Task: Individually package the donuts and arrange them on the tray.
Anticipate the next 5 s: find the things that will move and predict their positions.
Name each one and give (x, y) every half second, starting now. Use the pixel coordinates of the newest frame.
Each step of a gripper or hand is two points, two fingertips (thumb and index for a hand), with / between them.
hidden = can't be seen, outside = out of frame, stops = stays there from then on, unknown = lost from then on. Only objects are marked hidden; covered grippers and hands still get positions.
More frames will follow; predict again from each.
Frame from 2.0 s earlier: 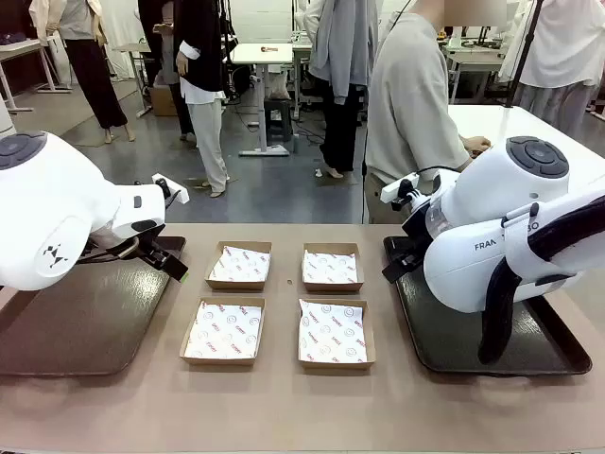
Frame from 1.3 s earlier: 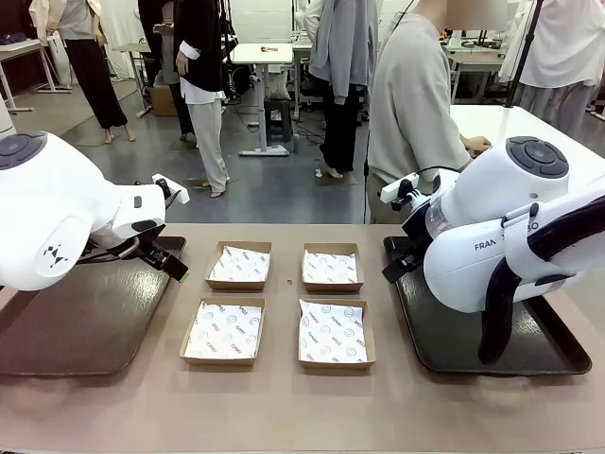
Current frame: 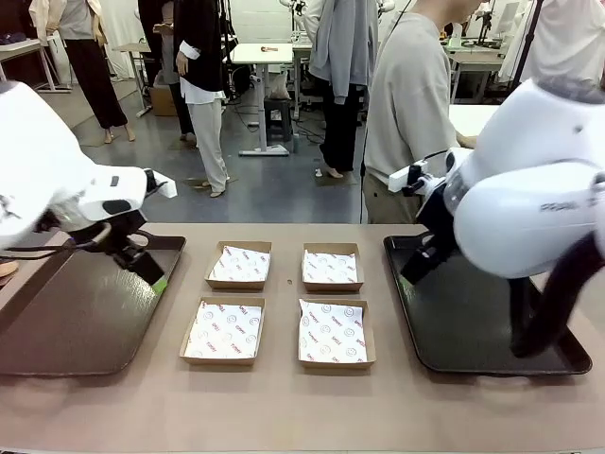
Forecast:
small black serving tray: hidden (495, 159) (493, 140) (482, 143) (470, 145) (436, 150) (362, 150) (306, 151) (286, 163) (283, 174) (280, 180)
chocolate donut with brown sprinkles: hidden (482, 151) (478, 131) (468, 131) (457, 132) (433, 136) (376, 139) (330, 140) (314, 151) (313, 159) (309, 164)
red glazed donut: hidden (489, 163) (491, 141) (468, 141) (446, 140) (405, 138) (343, 135) (296, 134) (278, 144) (272, 153) (265, 159)
yellow glazed donut: hidden hidden (524, 140) (500, 144) (476, 147) (425, 149) (345, 147) (287, 147) (265, 158) (260, 169) (256, 177)
dark donut with colorful sprinkles: hidden hidden (512, 130) (501, 134) (490, 138) (455, 146) (378, 150) (322, 152) (303, 164) (303, 174) (302, 181)
hand on the left: outside (495, 168)/(496, 174) (500, 154)/(500, 161) (476, 155)/(473, 161) (452, 156)/(447, 161) (395, 153)/(388, 157) (316, 146)/(308, 149) (260, 144)/(252, 145) (238, 154)/(230, 154) (227, 165)/(218, 166) (220, 174)/(210, 175)
hand on the right: (472, 145)/(483, 143) (474, 145)/(487, 145) (474, 124)/(489, 124) (477, 126)/(490, 126) (480, 129)/(491, 129) (467, 140)/(476, 140) (407, 149)/(415, 151) (360, 154)/(368, 157) (344, 166)/(355, 169) (350, 175)/(360, 178) (349, 180)/(359, 182)
robot's left gripper: (156, 291)/(127, 269) (104, 296)/(75, 274) (118, 293)/(90, 278) (84, 206)/(88, 242) (15, 173)/(39, 229) outside/(13, 250) outside/(4, 272) stops
robot's right gripper: (443, 261)/(411, 285) (490, 278)/(457, 307) (474, 278)/(440, 296) (516, 244)/(506, 215) (599, 238)/outside outside stops

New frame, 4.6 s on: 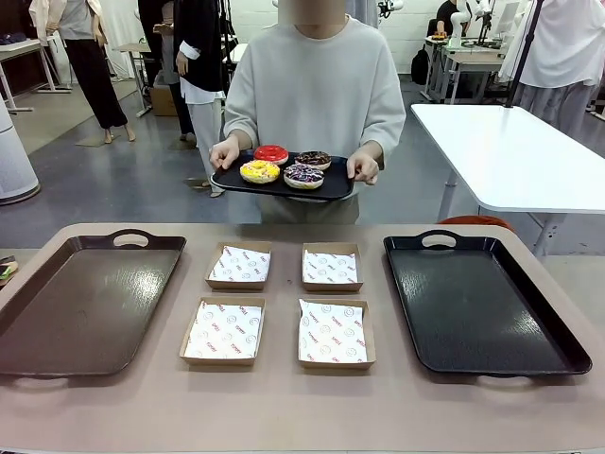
small black serving tray: (283, 176) (279, 181) (276, 187) (279, 187) (289, 180) (293, 175) (294, 172) stops
chocolate donut with brown sprinkles: (313, 161) (308, 165) (303, 170) (304, 169) (314, 163) (317, 159) (318, 158) stops
red glazed donut: (270, 154) (264, 160) (258, 166) (259, 166) (269, 160) (273, 155) (275, 154) stops
yellow glazed donut: (259, 171) (255, 178) (252, 186) (255, 187) (265, 179) (269, 173) (271, 170) stops
dark donut with colorful sprinkles: (303, 176) (301, 182) (299, 188) (303, 188) (312, 181) (315, 176) (315, 173) (315, 172) stops
hand on the left: (225, 167)/(216, 168) (219, 175)/(209, 176) (213, 183)/(202, 184) (216, 185)/(204, 186) (227, 177)/(216, 179) (231, 170)/(220, 173) (232, 168)/(222, 170) stops
hand on the right: (351, 177)/(361, 180) (348, 181)/(359, 183) (346, 184)/(356, 186) (348, 183)/(358, 185) (356, 178)/(366, 179) (358, 174)/(369, 176) (359, 171)/(369, 175) (358, 171)/(368, 175) (356, 170)/(365, 173) stops
robot's right gripper: outside outside outside outside outside (510, 219)/(501, 172) (455, 217)/(421, 193) (428, 247)/(388, 237) (418, 256)/(377, 250) stops

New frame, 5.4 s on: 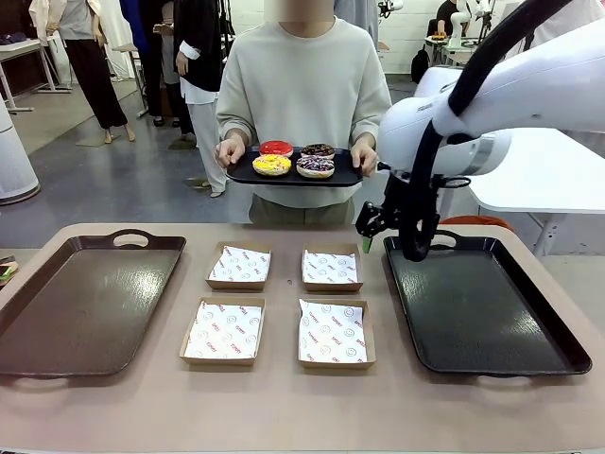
paper-lined cardboard box: (332, 267) (332, 267) (332, 267) (332, 267) (332, 267) (332, 267) (335, 267) (328, 263) (329, 205) (331, 179) (330, 180)
hand on the left: (233, 162)/(224, 166) (233, 162)/(224, 166) (232, 163)/(223, 166) (231, 163)/(221, 166) (230, 165)/(220, 166) (229, 164)/(219, 166) (229, 164)/(219, 166) (229, 163)/(219, 165) (230, 160)/(219, 164) (299, 134)/(320, 127) (309, 154)/(332, 154)
robot's right gripper: (407, 254)/(367, 250) (384, 246)/(345, 243) (376, 247)/(338, 244) (376, 250)/(339, 246) (370, 267)/(346, 265) (364, 268)/(353, 267) (360, 268)/(359, 268) (356, 256)/(356, 256) (359, 199)/(358, 199) (362, 173)/(361, 173) (361, 174)/(360, 174)

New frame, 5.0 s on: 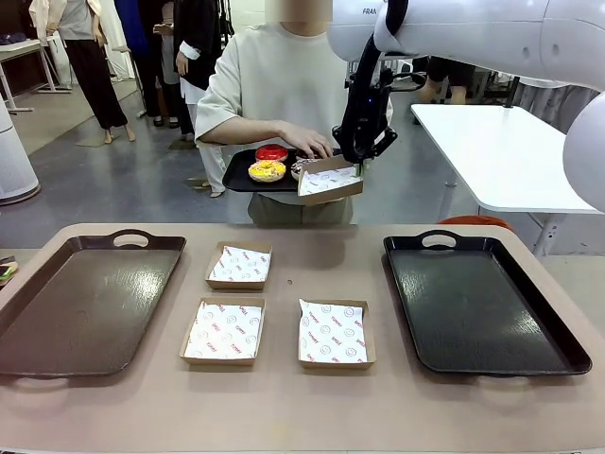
small black serving tray: (290, 170) (294, 173) (295, 173) (295, 174) (293, 175) (286, 178) (283, 175) (288, 173) (295, 172) (301, 170) (303, 169)
chocolate donut with brown sprinkles: (312, 153) (306, 131) (318, 156) (329, 177) (331, 179) (338, 175) (395, 173) (418, 188) (428, 207) (438, 225) (441, 229)
yellow glazed donut: (267, 170) (271, 174) (274, 173) (274, 174) (273, 175) (263, 178) (260, 173) (265, 171) (272, 170) (278, 169) (280, 167)
dark donut with colorful sprinkles: (311, 169) (316, 173) (317, 172) hidden (316, 174) (307, 177) (305, 173) (309, 171) (316, 170) (322, 169) (324, 168)
paper-lined cardboard box: (330, 180) (331, 180) (331, 180) (331, 182) (331, 182) (338, 178) (401, 175) (424, 189) (435, 207) (445, 225) (447, 229)
hand on the left: (309, 154)/(332, 154) (304, 131)/(329, 130) (312, 154)/(340, 152) (299, 173)/(321, 179) (237, 171)/(239, 185) (223, 174)/(216, 182) (222, 171)/(213, 175) (226, 168)/(218, 172) (233, 166)/(225, 170) (240, 164)/(232, 168) (241, 162)/(233, 166)
hand on the right: (356, 163)/(365, 168) (359, 166)/(367, 171) (361, 166)/(368, 173) (361, 168)/(368, 174) (359, 168)/(365, 174) (349, 165)/(357, 171) (345, 168)/(354, 173) (350, 169)/(360, 174) (357, 168)/(366, 173) (364, 168)/(372, 172) (365, 167)/(373, 171)
robot's left gripper: outside/(6, 274) outside/(6, 274) outside/(6, 274) outside/(6, 274) outside/(6, 274) (5, 216)/(13, 268) (100, 176)/(73, 216) (171, 207)/(126, 223) (198, 246)/(154, 249) (220, 250)/(180, 251) (223, 249)/(183, 250)
robot's right gripper: (361, 174)/(360, 174) (361, 175)/(361, 175) (361, 175)/(361, 175) (361, 175)/(361, 175) (361, 175)/(361, 175) (364, 174)/(364, 174) (426, 165)/(425, 165) (469, 215)/(468, 215) (481, 229)/(480, 229) (475, 228)/(475, 228) (476, 228)/(475, 228)

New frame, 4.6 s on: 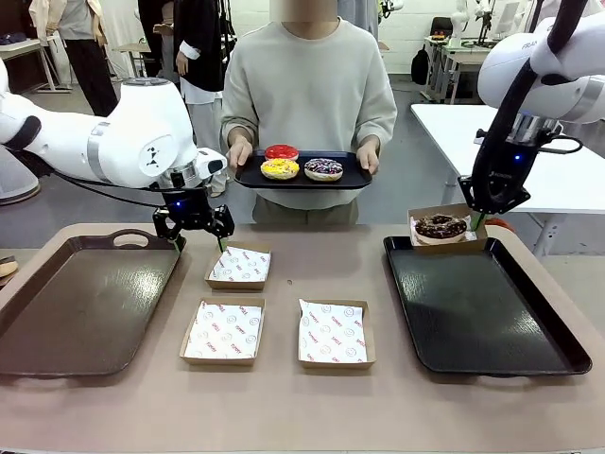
chocolate donut with brown sprinkles: (441, 229) (441, 229) (441, 229) (467, 238) (468, 252) (460, 256) (455, 254) (454, 255) (455, 263) stops
paper-lined cardboard box: (447, 229) (447, 229) (447, 229) (475, 238) (475, 251) (466, 254) (460, 253) (459, 253) (459, 263) stops
paper-lined cardboard box: (239, 265) (239, 265) (239, 265) (239, 265) (239, 265) (239, 265) (239, 265) (239, 265) (239, 265) (236, 264) (233, 246)
robot's left gripper: (222, 250)/(182, 250) (223, 249)/(183, 250) (222, 250)/(182, 250) (224, 248)/(185, 246) (229, 254)/(192, 252) (230, 257)/(193, 254) (228, 257)/(191, 254) (229, 257)/(192, 254) (217, 262)/(205, 261) (216, 262)/(207, 262) (212, 260)/(211, 260)
robot's right gripper: (475, 228)/(475, 228) (476, 228)/(475, 228) (476, 228)/(475, 228) (503, 236)/(502, 236) (501, 251)/(500, 251) (490, 252)/(489, 252) (486, 249)/(485, 249) (486, 250)/(483, 249) (494, 251)/(477, 249) (506, 249)/(469, 244) (510, 245)/(470, 240)

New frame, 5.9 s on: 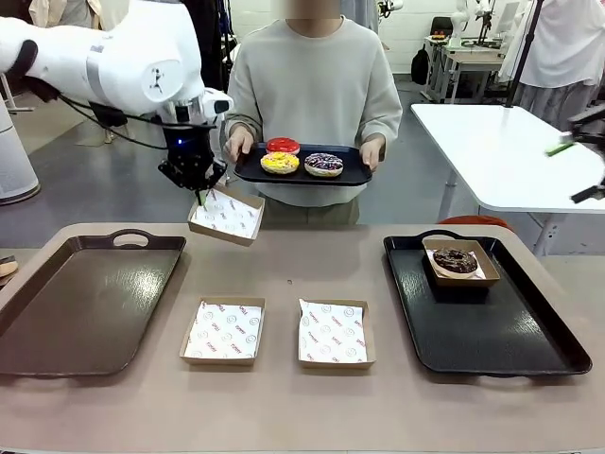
red glazed donut: (283, 147) (281, 151) (282, 153) (282, 146) (274, 151) (256, 186) (252, 200) (252, 200) (240, 202) (221, 205) (201, 209)
paper-lined cardboard box: (227, 215) (237, 199) (244, 196) (246, 197) (246, 198) (246, 200) (246, 199) (246, 199) (234, 200) (213, 203) (193, 205)
hand on the left: (246, 152)/(234, 159) (279, 125)/(267, 139) (301, 143)/(294, 153) (299, 143)/(293, 148) (291, 147)/(285, 153) (275, 177)/(276, 191) (274, 190)/(258, 195) (244, 168)/(234, 173) (233, 159)/(225, 165) stops
robot's left gripper: (201, 204)/(200, 204) (211, 186)/(211, 186) (220, 183)/(219, 183) (220, 184)/(220, 184) (220, 184)/(220, 184) (220, 184)/(220, 184) (220, 184)/(220, 184) (221, 184)/(220, 184) (221, 184)/(220, 184) (221, 184)/(220, 184) (196, 181)/(196, 180)
robot's right gripper: (568, 201)/(543, 159) outside outside outside outside outside outside outside outside outside outside

